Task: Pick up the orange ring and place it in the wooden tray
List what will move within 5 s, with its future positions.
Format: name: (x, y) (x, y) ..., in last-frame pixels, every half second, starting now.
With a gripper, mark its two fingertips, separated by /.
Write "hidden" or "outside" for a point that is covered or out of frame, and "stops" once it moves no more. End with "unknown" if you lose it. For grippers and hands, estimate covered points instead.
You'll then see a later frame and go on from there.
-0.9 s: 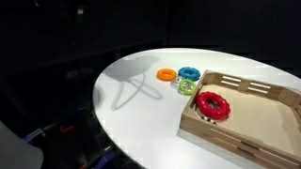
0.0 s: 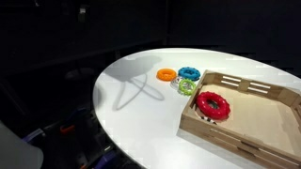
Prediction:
gripper: (80, 21)/(66, 15) (94, 19)/(81, 14) (121, 25)/(108, 21) (130, 38)/(117, 34) (130, 39)/(118, 34) (146, 39)/(133, 34) (161, 52)/(147, 47) (166, 63)/(153, 57) (164, 71)/(153, 63) stops

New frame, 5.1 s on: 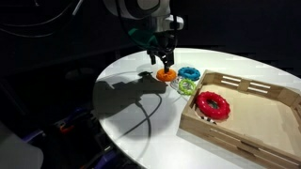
orange ring: (166, 75) (166, 75) (166, 75) (166, 75) (166, 74) (166, 75) (167, 75) (173, 69) (188, 64) (206, 62) (222, 66)
gripper: (166, 72)/(154, 65) (167, 74)/(155, 66) (166, 75)/(158, 70) (165, 73)/(157, 68) (167, 74)/(157, 67) (162, 72)/(160, 70) (163, 71)/(161, 70) (170, 65)/(168, 64) (181, 57)/(179, 56) (202, 55)/(200, 55) (218, 56)/(215, 55)

